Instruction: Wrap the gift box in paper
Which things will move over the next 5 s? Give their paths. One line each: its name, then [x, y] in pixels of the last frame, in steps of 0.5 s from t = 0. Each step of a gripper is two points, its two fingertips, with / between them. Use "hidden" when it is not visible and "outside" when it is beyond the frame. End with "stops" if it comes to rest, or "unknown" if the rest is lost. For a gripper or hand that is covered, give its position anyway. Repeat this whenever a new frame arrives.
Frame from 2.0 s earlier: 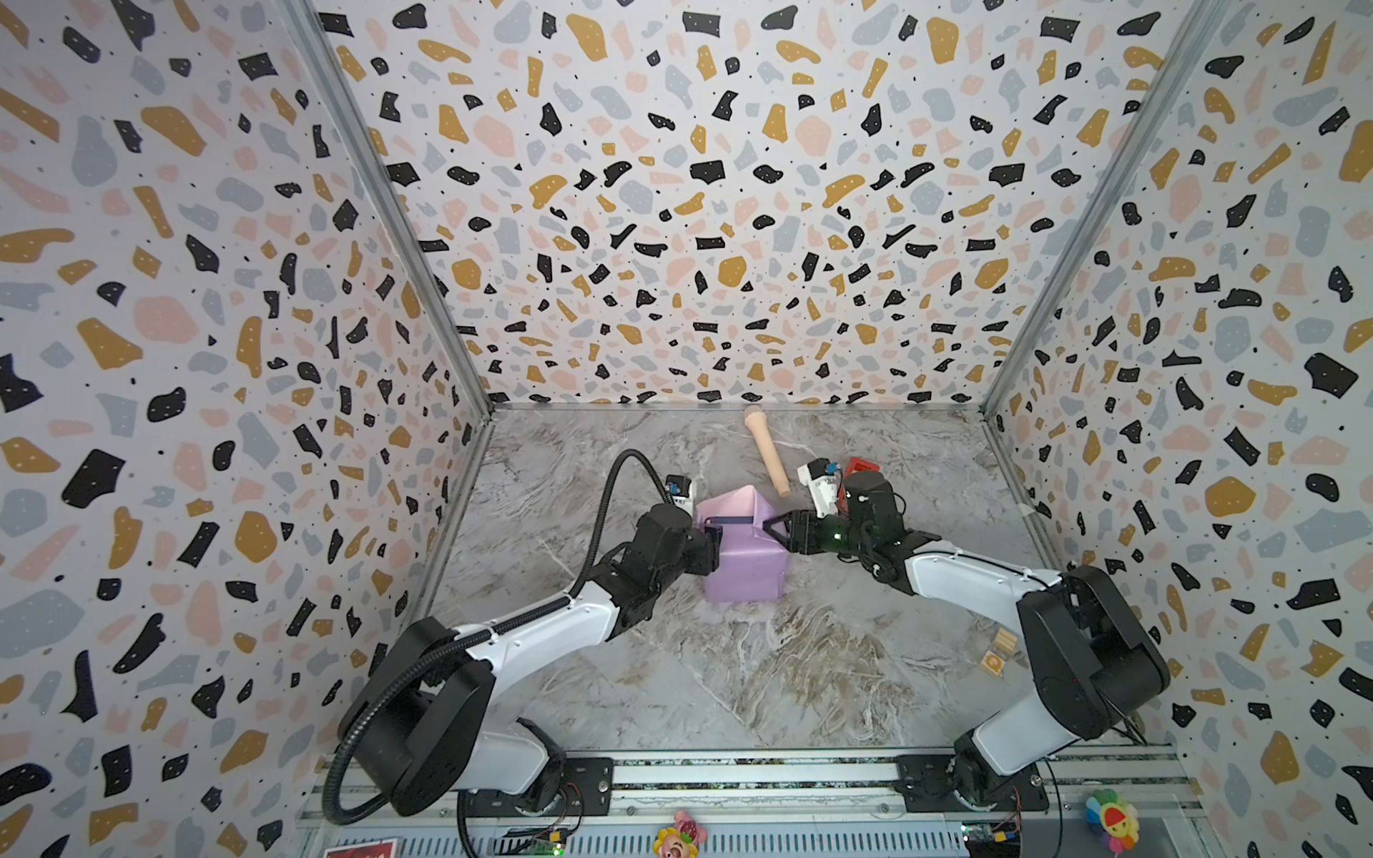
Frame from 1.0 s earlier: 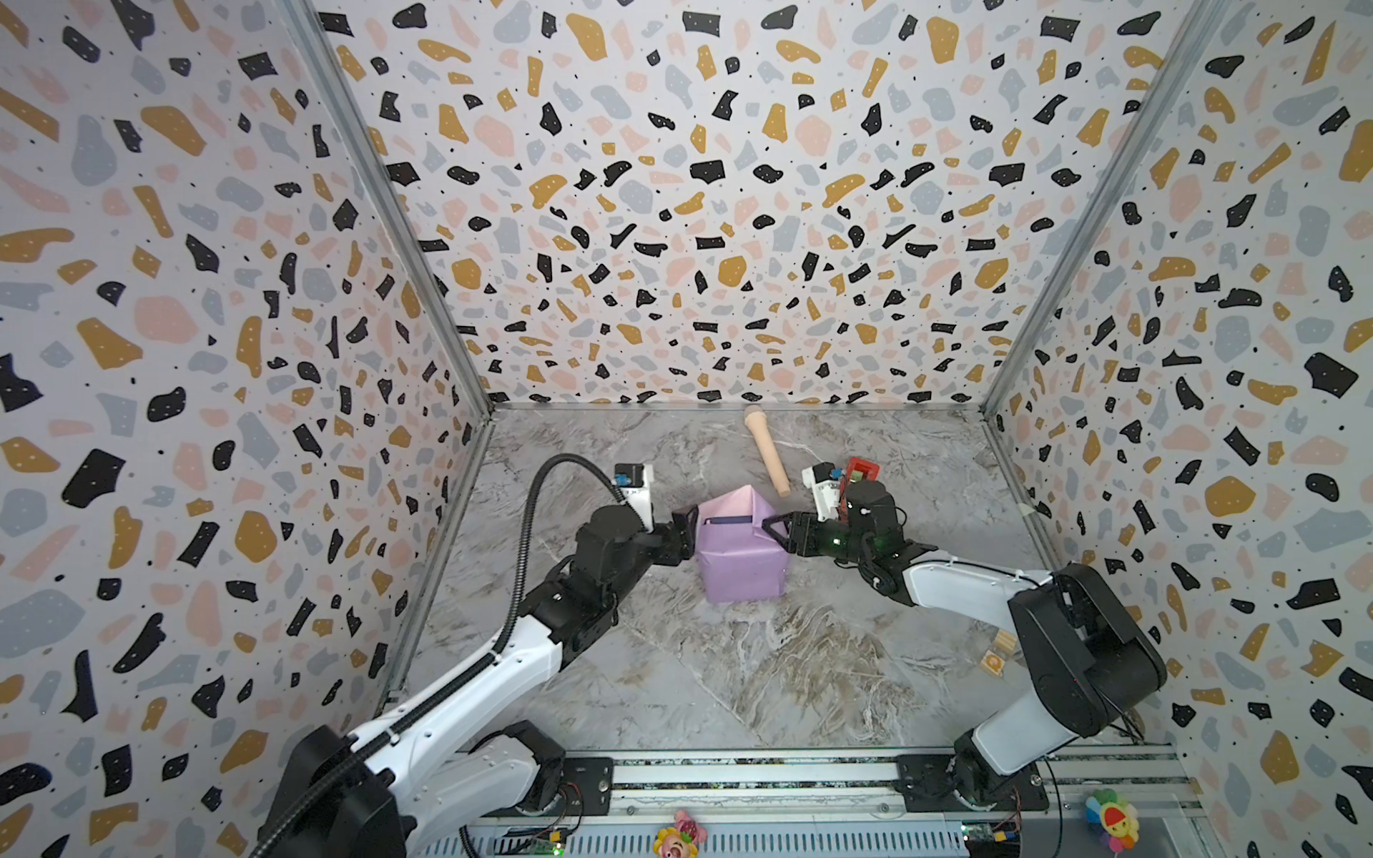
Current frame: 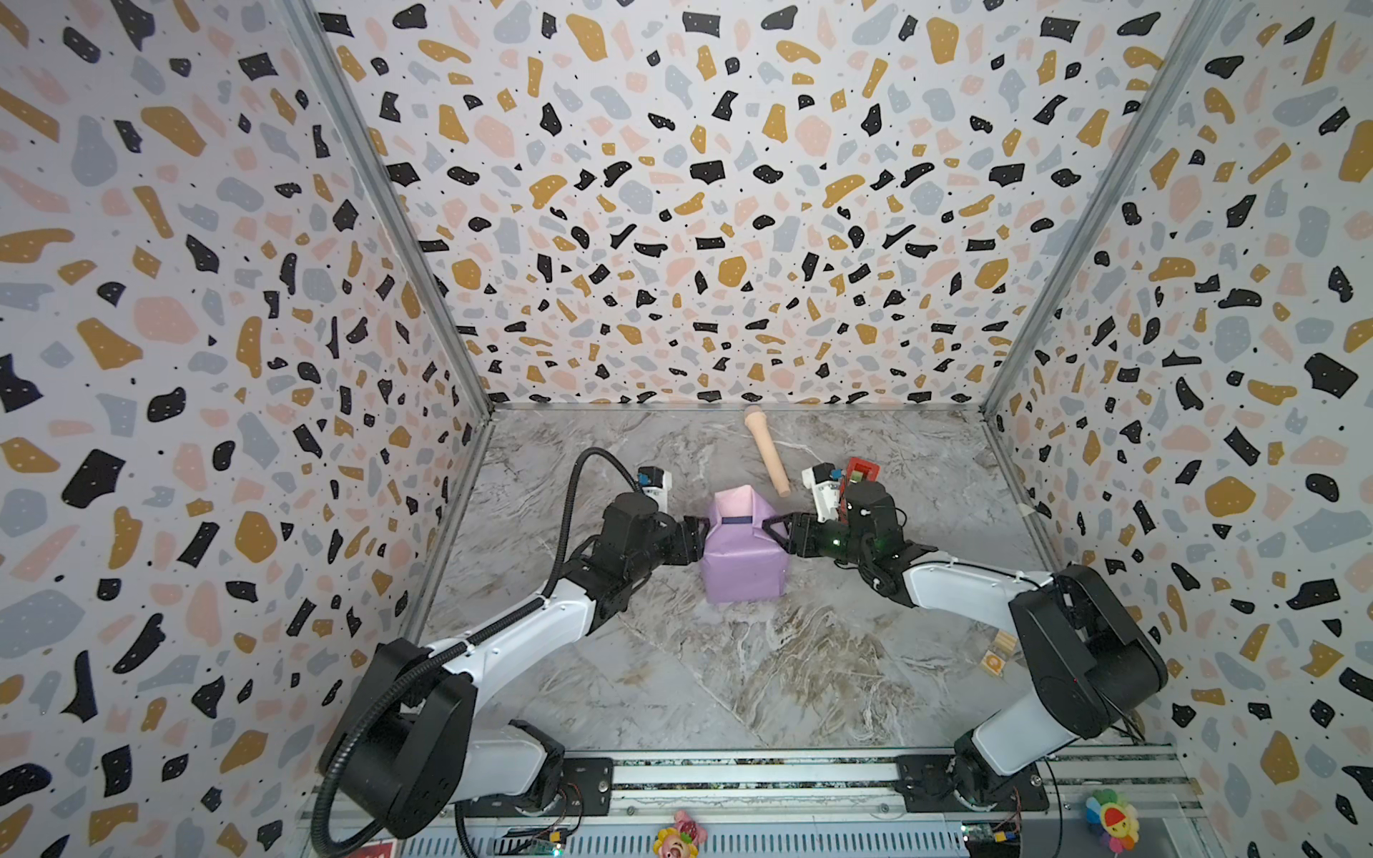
robot's left gripper: [676, 521]/[709, 523] [686, 520]/[718, 523] [691, 518]/[724, 521] [691, 517]/[724, 521] [688, 508]/[720, 511] [695, 512]/[726, 516] [697, 511]/[728, 515] [699, 509]/[729, 517] [714, 500]/[739, 517] [671, 486]/[706, 499] [678, 515]/[707, 525]

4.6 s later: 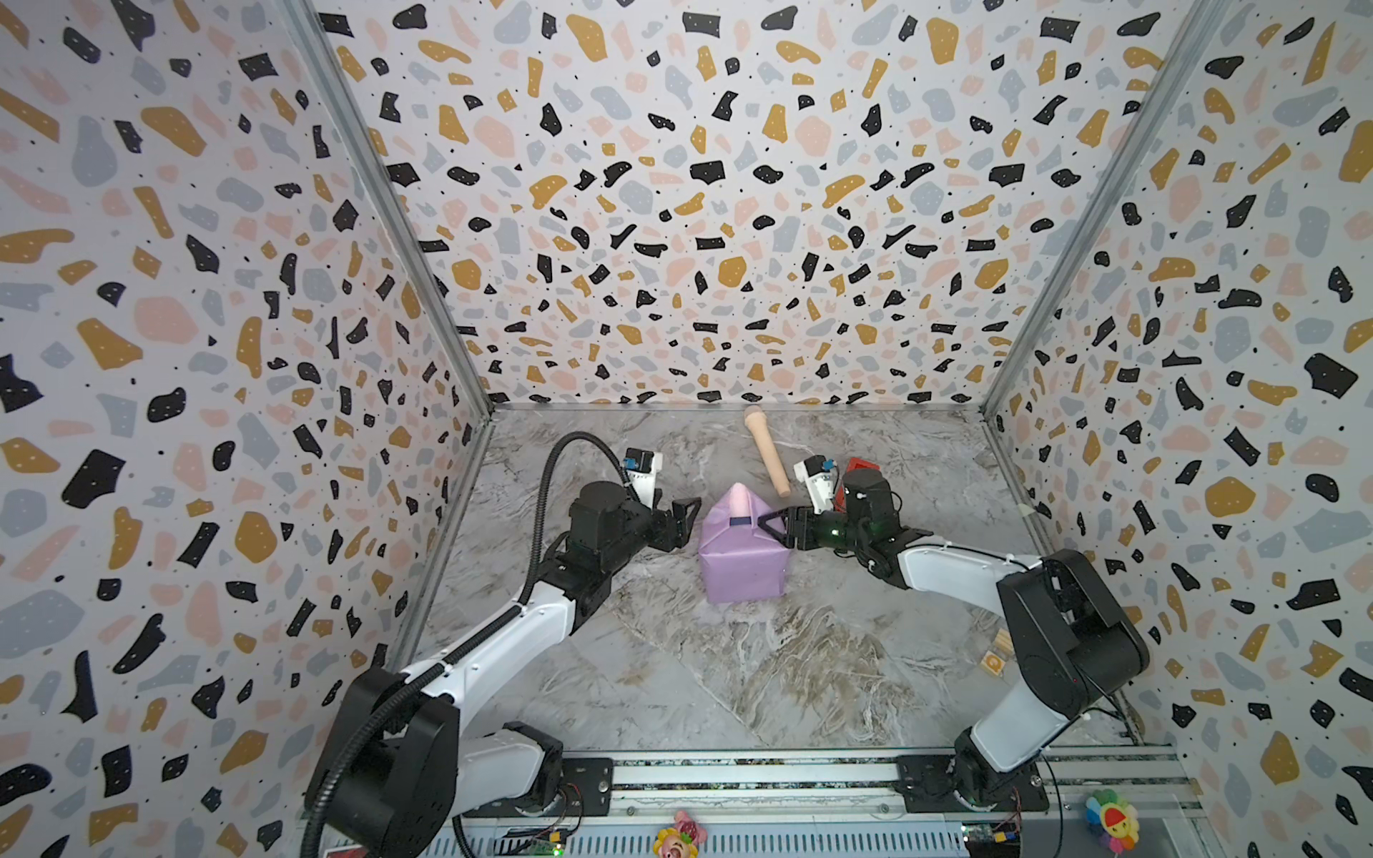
robot's left gripper: [665, 491]/[700, 501] [681, 516]/[709, 526] [693, 506]/[718, 517] [716, 509]/[726, 516] [724, 514]/[724, 514] [729, 519]/[729, 519] stops

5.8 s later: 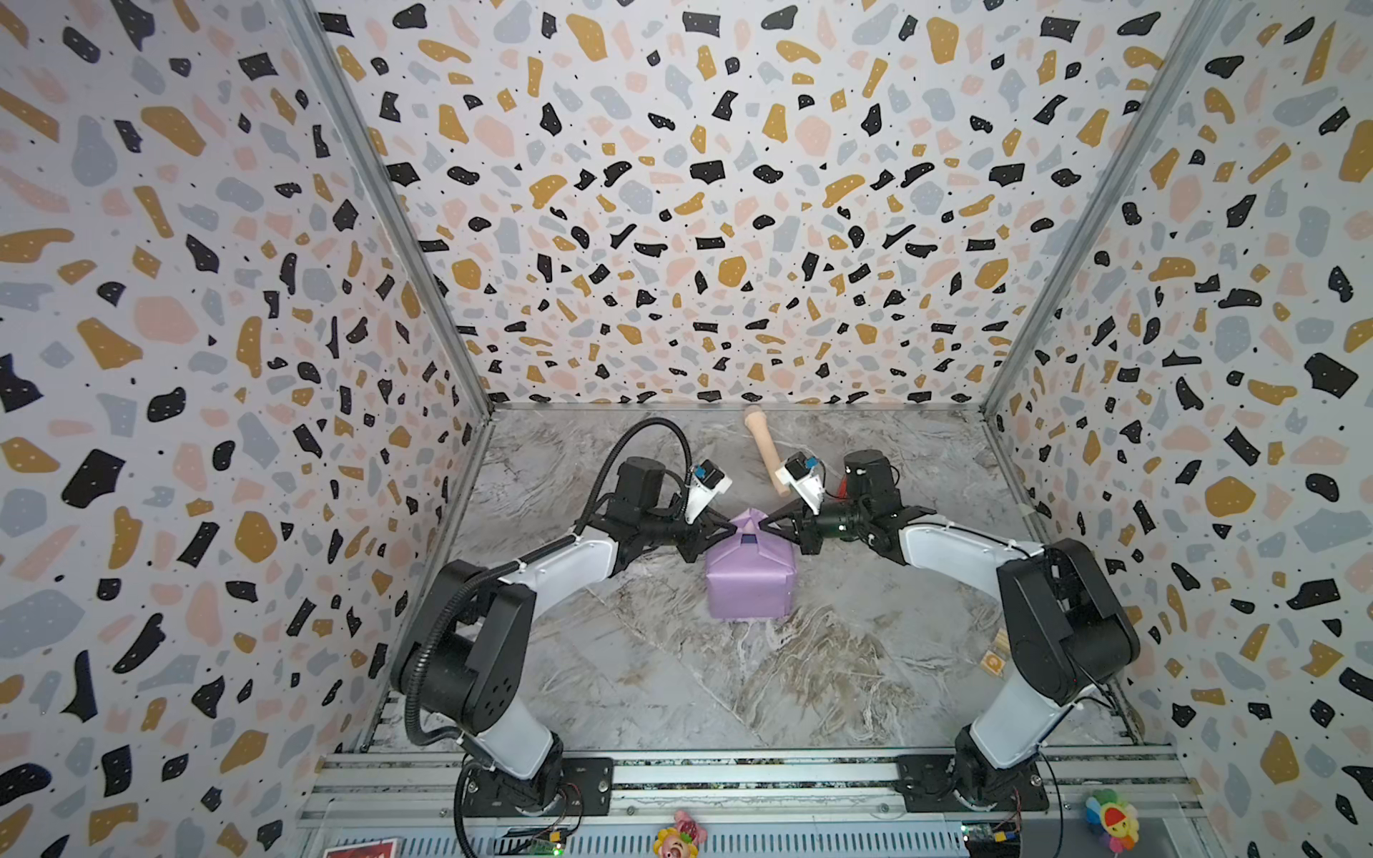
robot's left gripper: [733, 526]/[736, 531] [743, 511]/[751, 526] [758, 514]/[761, 521] [760, 518]/[760, 518] [758, 513]/[758, 513] [756, 520]/[756, 520] [757, 539]/[757, 539] [759, 553]/[760, 555] [760, 563]/[767, 575] stops
robot's right gripper: [760, 525]/[760, 525] [760, 526]/[760, 526] [759, 526]/[759, 526] [759, 527]/[762, 522] [769, 529]/[782, 517] [770, 547]/[785, 539] [769, 546]/[784, 541] [768, 547]/[783, 542] [770, 547]/[787, 543] [770, 535]/[791, 532] [764, 546]/[785, 543]

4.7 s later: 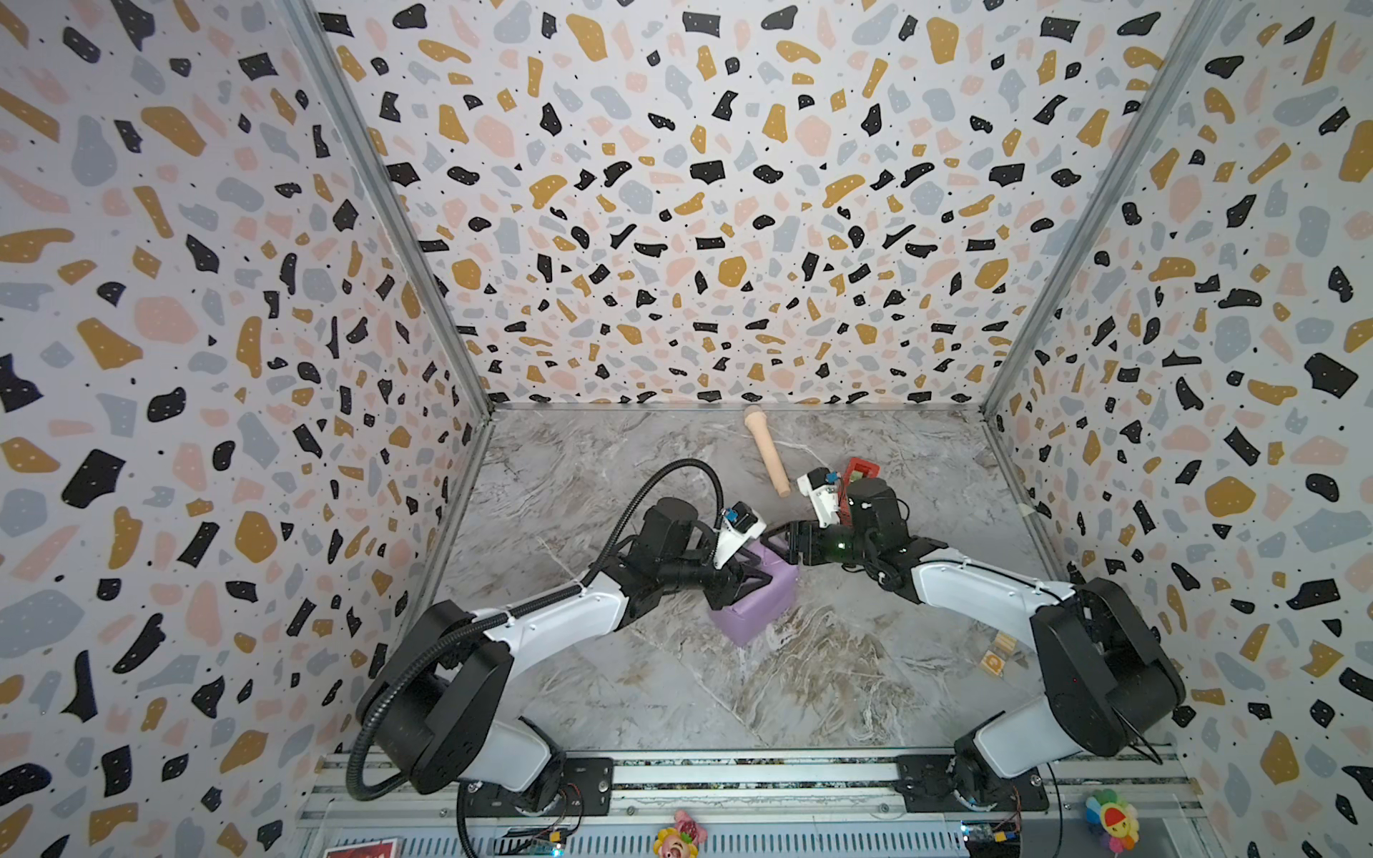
robot's left gripper: [761, 565]/[771, 581] [749, 554]/[768, 577] [703, 533]/[732, 549] [732, 525]/[747, 535] [743, 536]/[750, 540] [752, 549]/[752, 549] [764, 565]/[767, 568] [771, 570]/[782, 583] stops

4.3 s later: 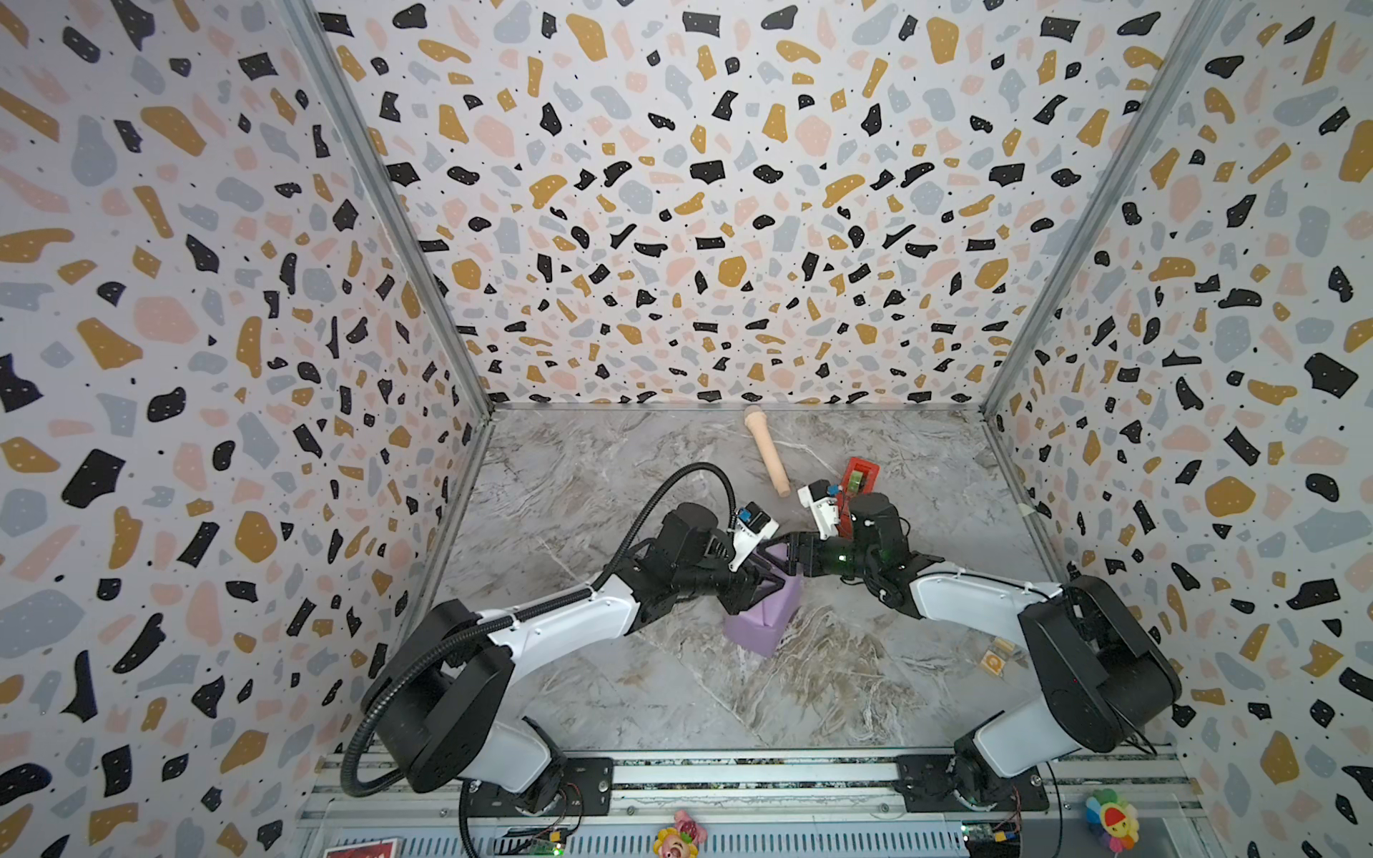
robot's left gripper: [772, 571]/[784, 585] [770, 568]/[786, 585] [764, 555]/[784, 575] [720, 563]/[751, 577] [730, 568]/[760, 583] stops
robot's right gripper: [759, 549]/[780, 548] [764, 556]/[785, 550] [765, 555]/[786, 549] [765, 555]/[785, 548] [764, 555]/[785, 548] [778, 517]/[803, 514] [863, 506]/[883, 518] [854, 495]/[864, 505] [845, 497]/[849, 502] stops

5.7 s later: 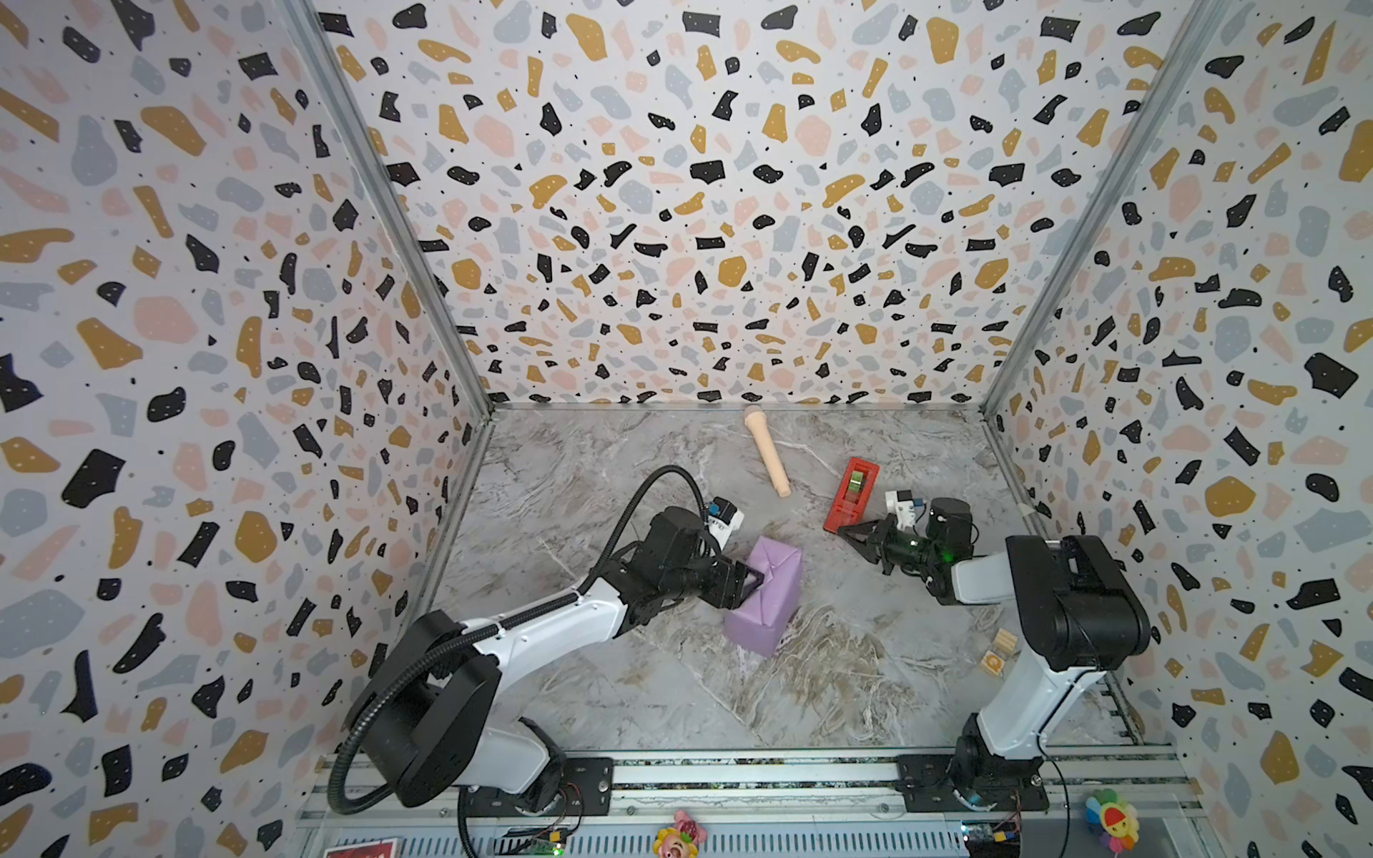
robot's right gripper: [840, 530]/[840, 530] [844, 530]/[844, 530] [853, 540]/[853, 540] [786, 550]/[786, 550] [768, 577]/[768, 577] [765, 565]/[765, 565] [767, 568]/[767, 568] [769, 570]/[770, 570] [766, 574]/[773, 567] [760, 578]/[773, 565] [754, 578]/[771, 563]

